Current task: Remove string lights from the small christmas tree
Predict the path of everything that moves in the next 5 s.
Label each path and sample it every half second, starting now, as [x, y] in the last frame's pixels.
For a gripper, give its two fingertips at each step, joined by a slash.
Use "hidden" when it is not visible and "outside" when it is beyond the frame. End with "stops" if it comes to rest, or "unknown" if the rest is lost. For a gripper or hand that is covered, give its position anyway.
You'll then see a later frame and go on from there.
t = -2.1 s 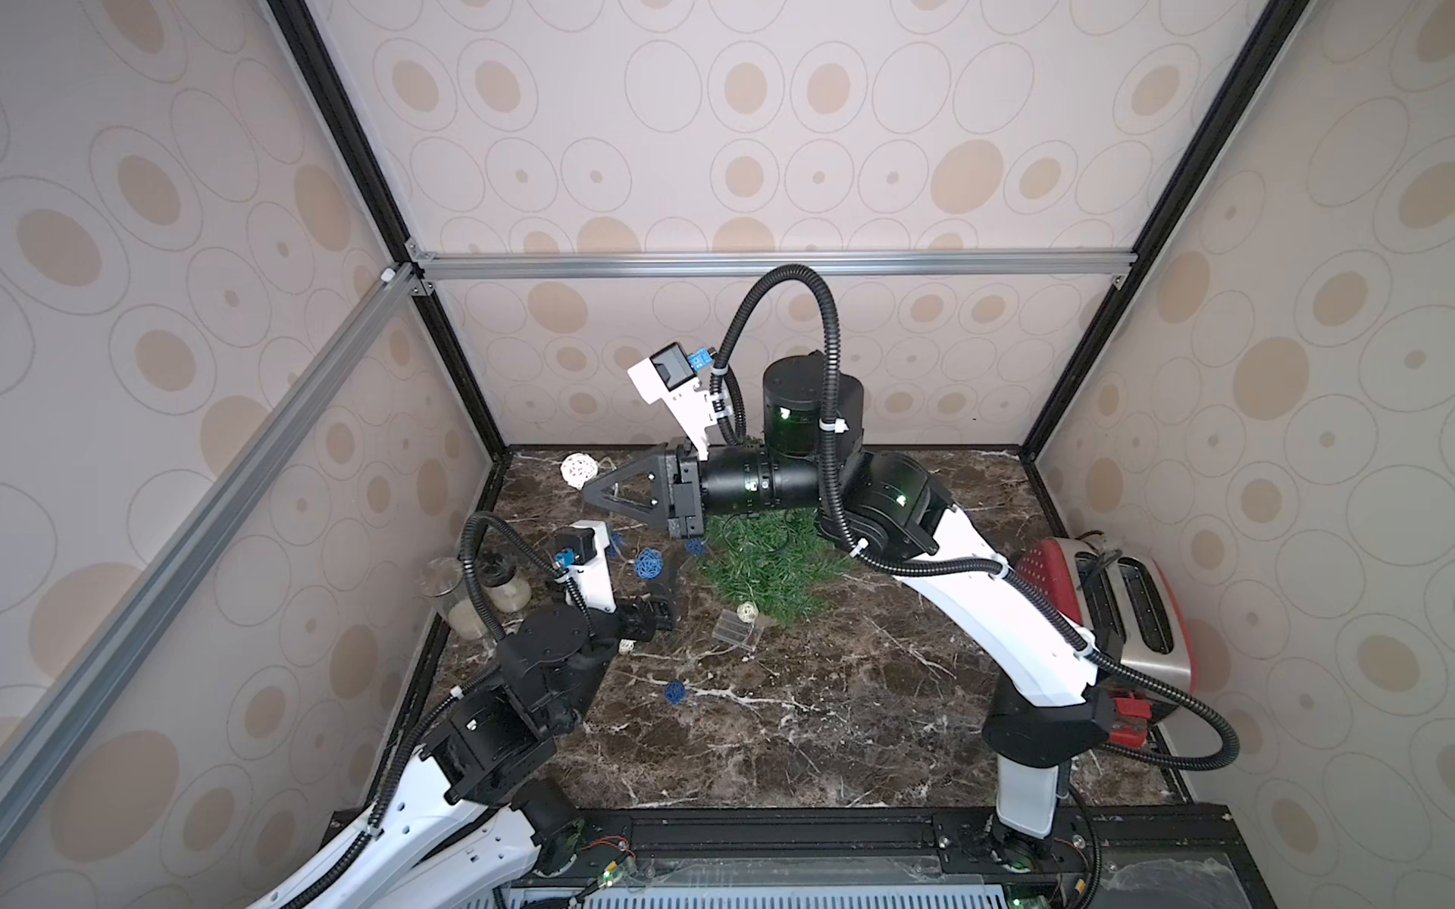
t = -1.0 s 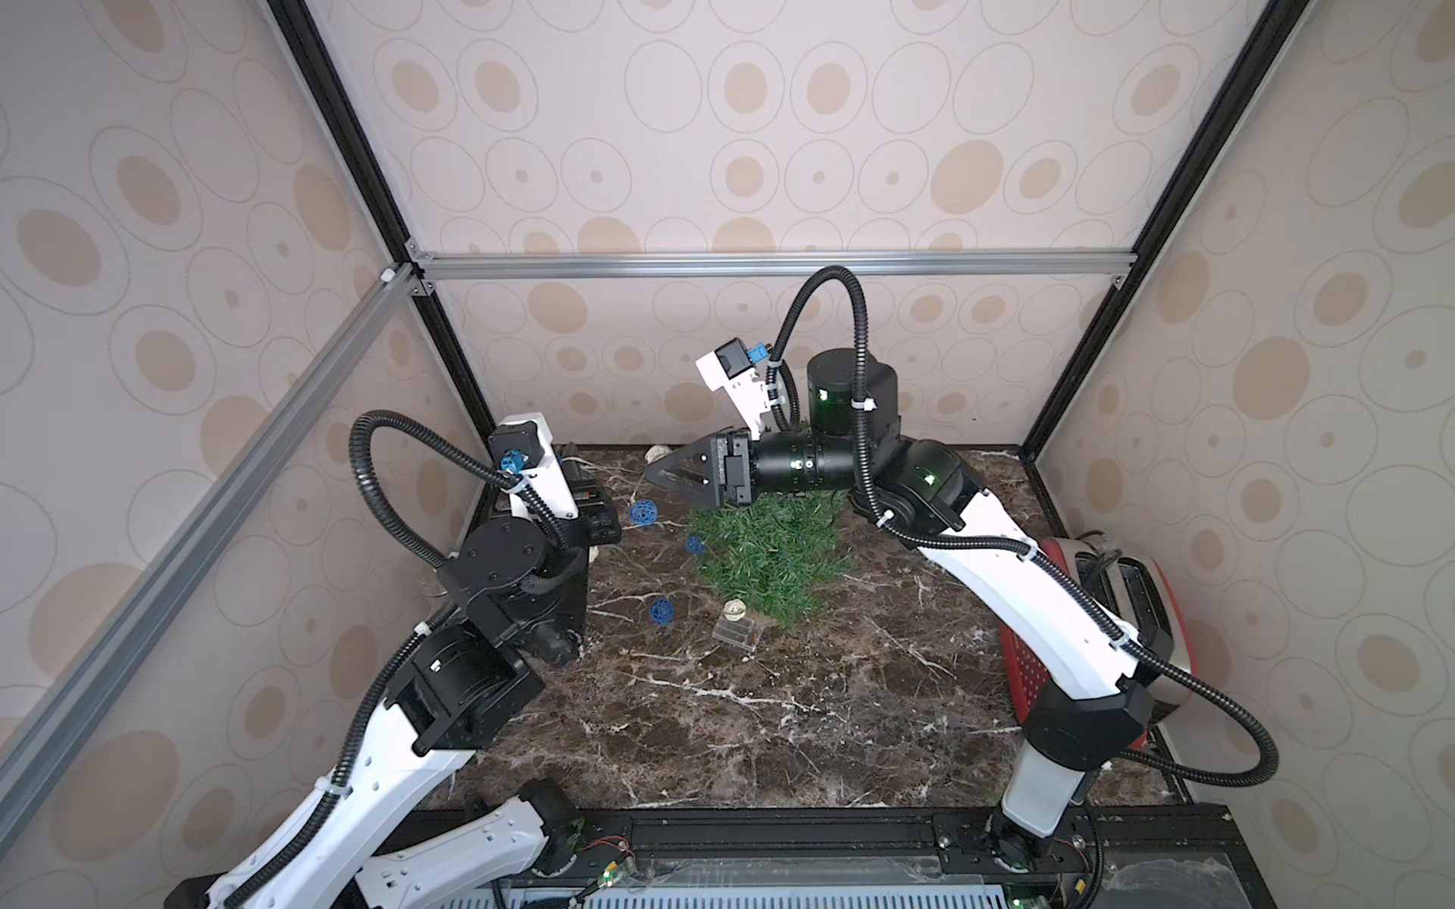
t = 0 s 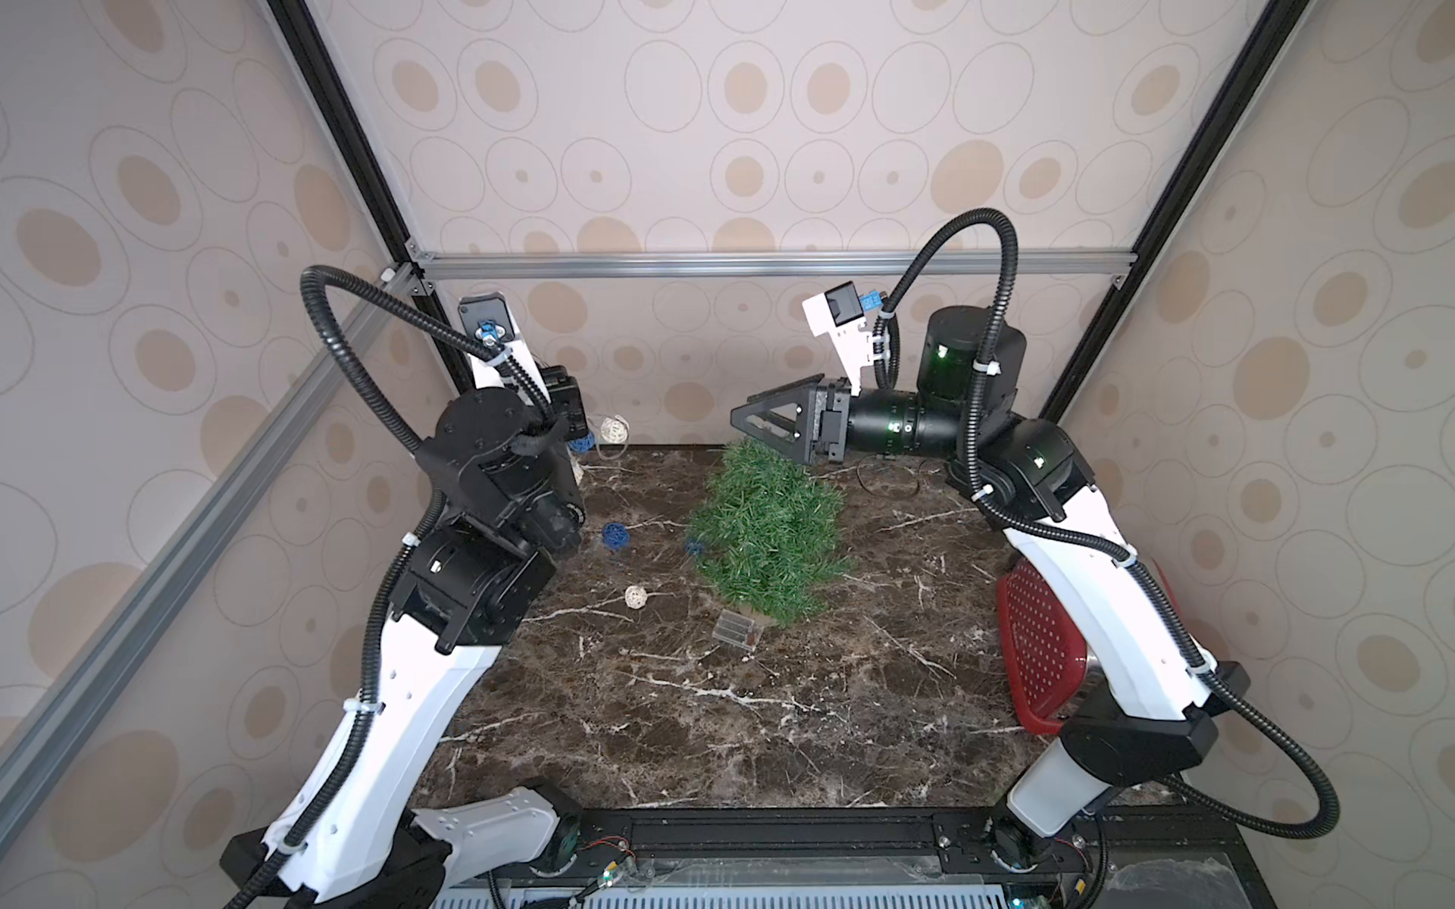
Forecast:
string lights with blue and white balls: [616, 502] [593, 452] [600, 468] [598, 459] [598, 459] [598, 459] [598, 465] [587, 481] [580, 500] [612, 527] [630, 520]
left gripper: [580, 409]/[573, 398] [557, 336]/[550, 325] [566, 350]/[559, 339] [566, 339]/[559, 327] [568, 338]/[561, 327] [567, 340]/[560, 329] [563, 356]/[556, 344] [535, 406]/[528, 396] [534, 452]/[527, 443] [575, 548]/[568, 539] [623, 525]/[616, 516]
right gripper: [730, 420]/[732, 411] [748, 380]/[748, 370] [727, 411]/[730, 402] [629, 531]/[626, 520] [609, 562]/[601, 549] [602, 551]/[593, 535] [597, 532]/[588, 516] [605, 533]/[596, 517] [616, 536]/[607, 520] [621, 504]/[614, 491] [600, 466]/[598, 454]

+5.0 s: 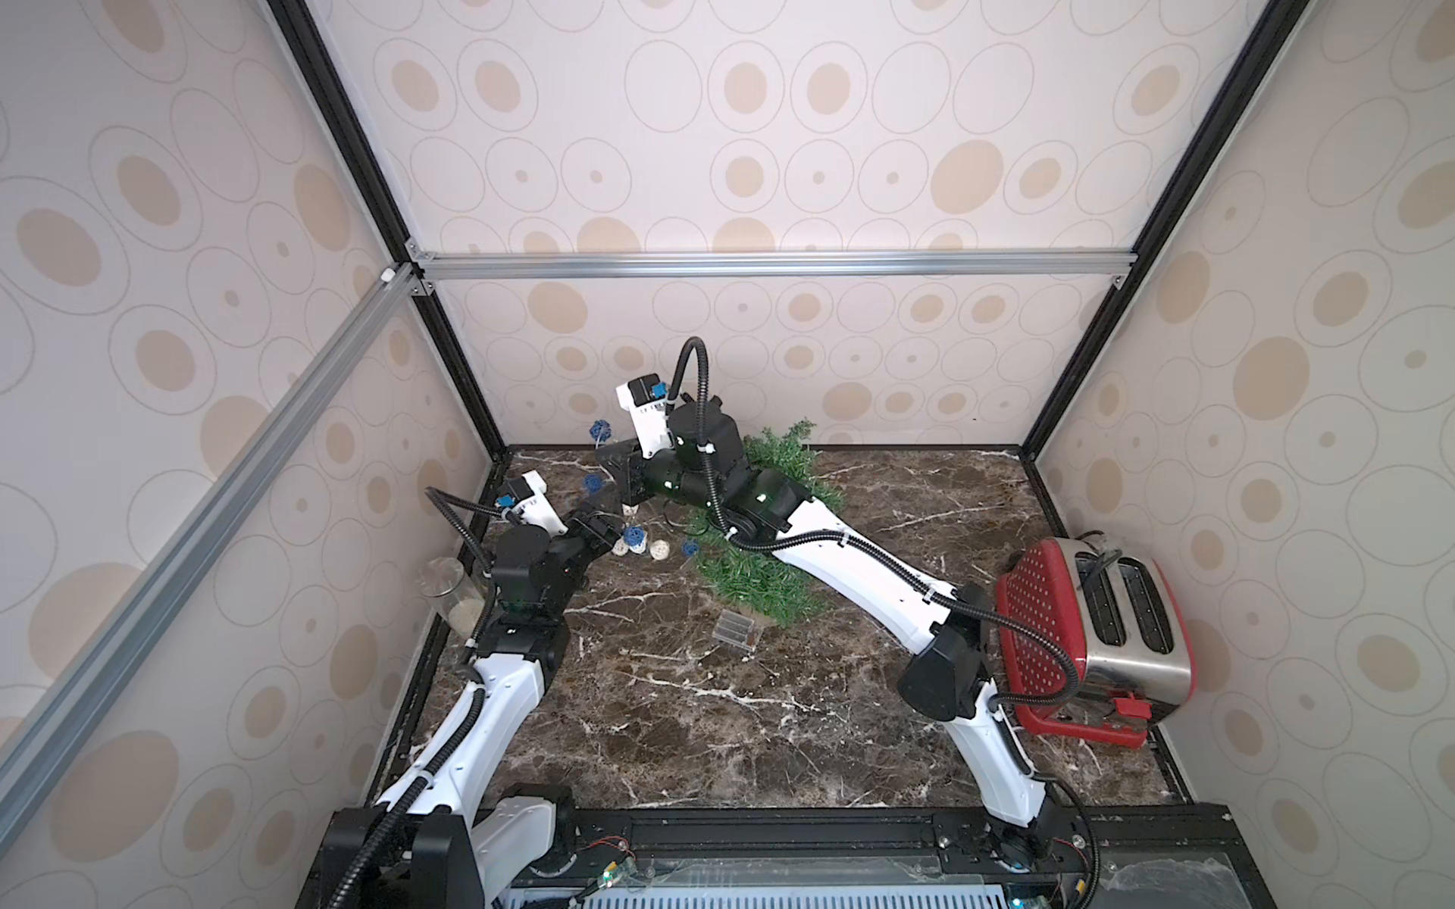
string lights with blue and white balls: [630, 520] [637, 557] [634, 568] [630, 566] [638, 564] [644, 566] [645, 567] [639, 560] [623, 541] [640, 484] [669, 431]
left gripper: [623, 525]/[616, 516] [628, 534]/[621, 525] [628, 532]/[614, 514] [621, 504]/[603, 486] [628, 513]/[613, 496] [637, 529]/[620, 510] [640, 524]/[623, 507] [633, 504]/[619, 490] [614, 463]/[603, 452] [625, 390]/[616, 380] [668, 335]/[659, 326]
right gripper: [600, 466]/[598, 454] [596, 468]/[596, 457] [587, 475]/[589, 466] [589, 477]/[591, 468] [601, 468]/[602, 458] [597, 469]/[599, 459] [595, 470]/[597, 461] [596, 462]/[598, 452] [603, 441]/[605, 429] [747, 357]/[751, 348] [772, 377]/[776, 370]

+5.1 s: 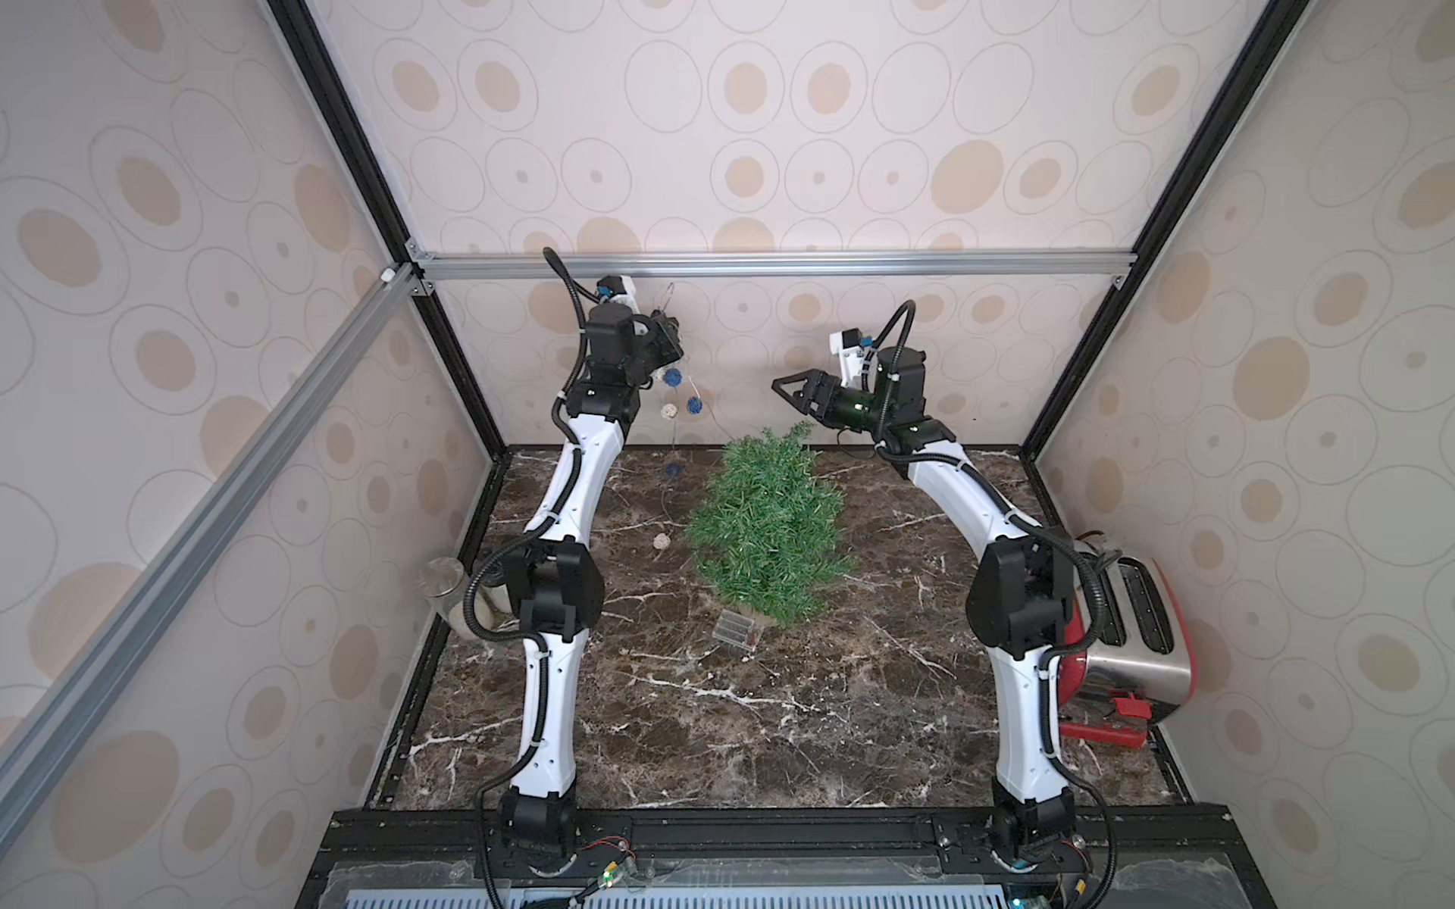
string lights with blue and white balls: [675, 420] [707, 418] [725, 423] [743, 418] [750, 425] [764, 401] [765, 403] [772, 406] [772, 406] [761, 412] [759, 414]
left gripper: [677, 325]/[668, 316] [721, 334]/[712, 327] [743, 348]/[734, 343] [766, 341]/[757, 336] [771, 350]/[764, 345] [741, 316]/[734, 310] [697, 311]/[690, 306] [720, 310]/[714, 305] [765, 315]/[761, 308] [772, 311]/[767, 305] [776, 309]/[772, 305]
right gripper: [771, 386]/[775, 380] [753, 384]/[755, 377] [750, 389]/[753, 382] [757, 386]/[762, 377] [766, 393]/[768, 386] [833, 341]/[837, 332] [872, 335]/[877, 326] [876, 330]/[882, 324] [831, 347]/[835, 340] [781, 362]/[786, 355] [749, 365]/[753, 356]

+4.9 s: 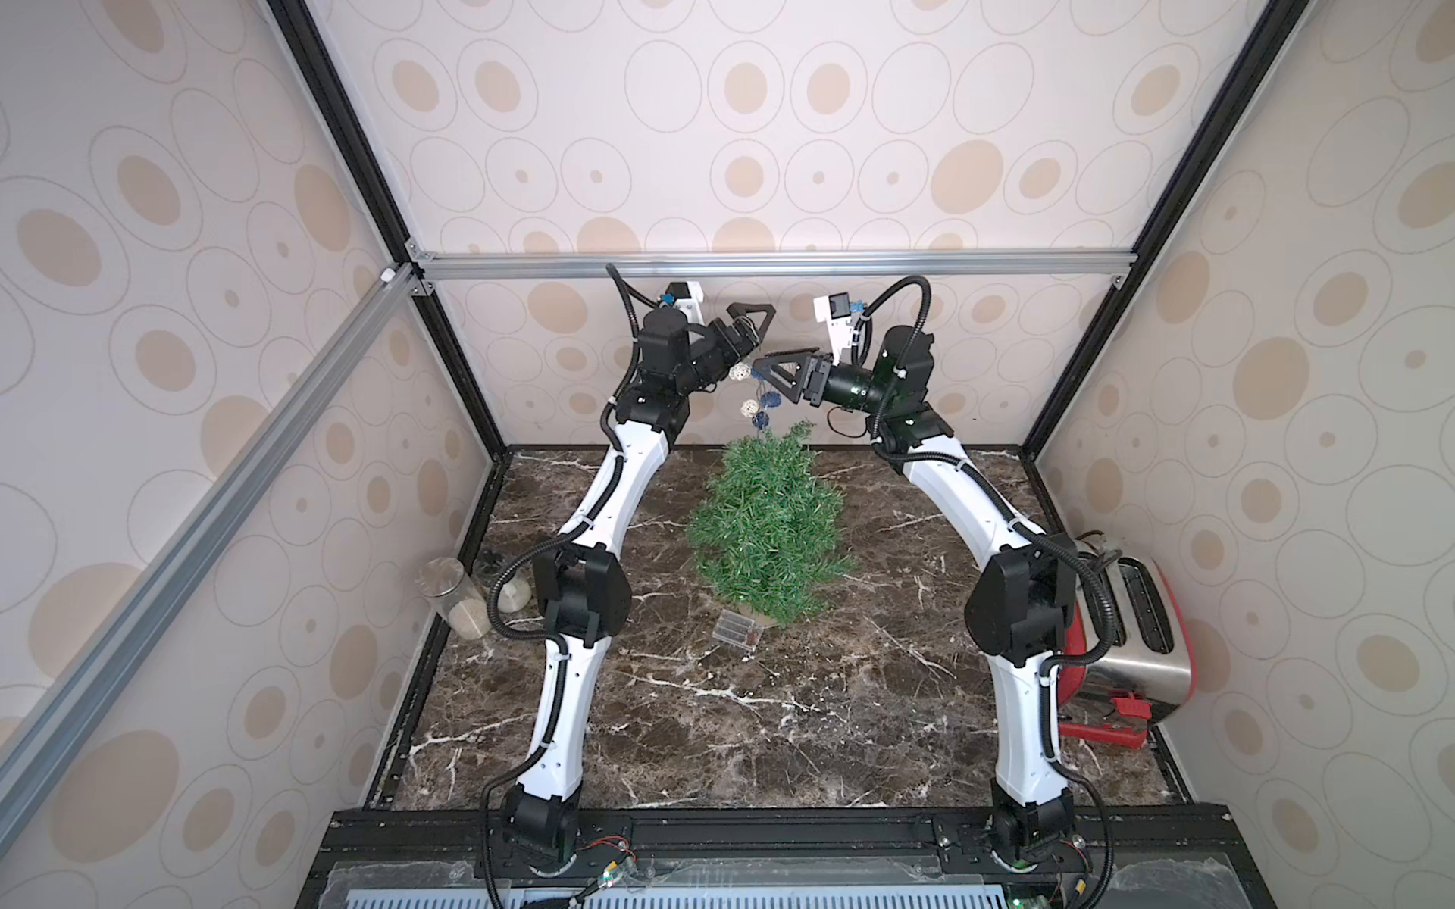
string lights with blue and white balls: [759, 414] [757, 414] [754, 416] [748, 420] [743, 423] [743, 425] [737, 437] [737, 429] [757, 434] [814, 432] [868, 450]
left gripper: [775, 309]/[771, 305] [780, 309]/[775, 305] [779, 315]/[771, 308] [773, 325]/[759, 318] [755, 334]/[739, 323] [746, 361]/[734, 348] [732, 401]/[730, 384] [738, 424]/[740, 404] [739, 434]/[740, 413] [710, 417]/[708, 382] [688, 423]/[681, 379]
right gripper: [750, 366]/[755, 357] [743, 364]/[748, 355] [743, 366]/[747, 358] [741, 373]/[746, 366] [746, 375]/[750, 368] [750, 373]/[755, 366] [736, 383]/[741, 376] [732, 360]/[737, 352] [754, 357]/[757, 346] [820, 341]/[821, 330] [887, 331]/[887, 319]

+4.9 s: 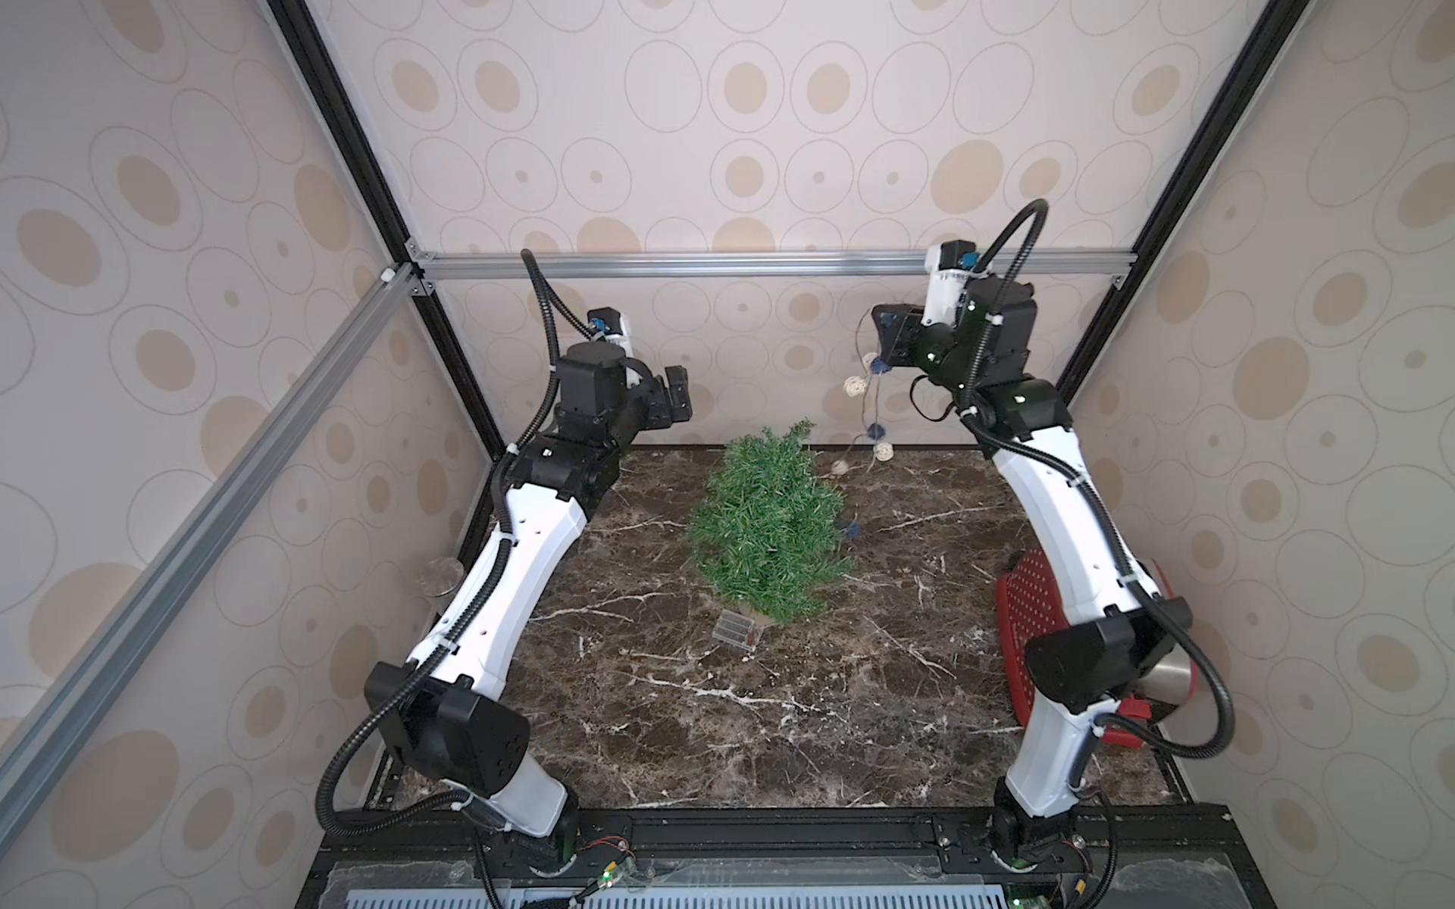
string lights with blue and white balls: [862, 439] [885, 481] [893, 532] [878, 600] [872, 628] stops
left gripper: [691, 414]/[684, 370] [680, 448]/[673, 403] [673, 475]/[667, 430] [674, 493]/[667, 449] [675, 503]/[666, 460] [675, 506]/[666, 463] [650, 507]/[635, 469] [629, 527]/[616, 494] [614, 555]/[603, 526] [598, 583]/[590, 557] [598, 592]/[589, 569]
right gripper: [873, 318]/[873, 307] [923, 364]/[925, 352] [940, 446]/[942, 431] [894, 570]/[896, 552] [869, 604]/[869, 579] [851, 600]/[853, 567] [870, 581]/[878, 536] [890, 572]/[900, 528] [906, 567]/[918, 529] [923, 563]/[936, 529] [921, 590]/[930, 560]

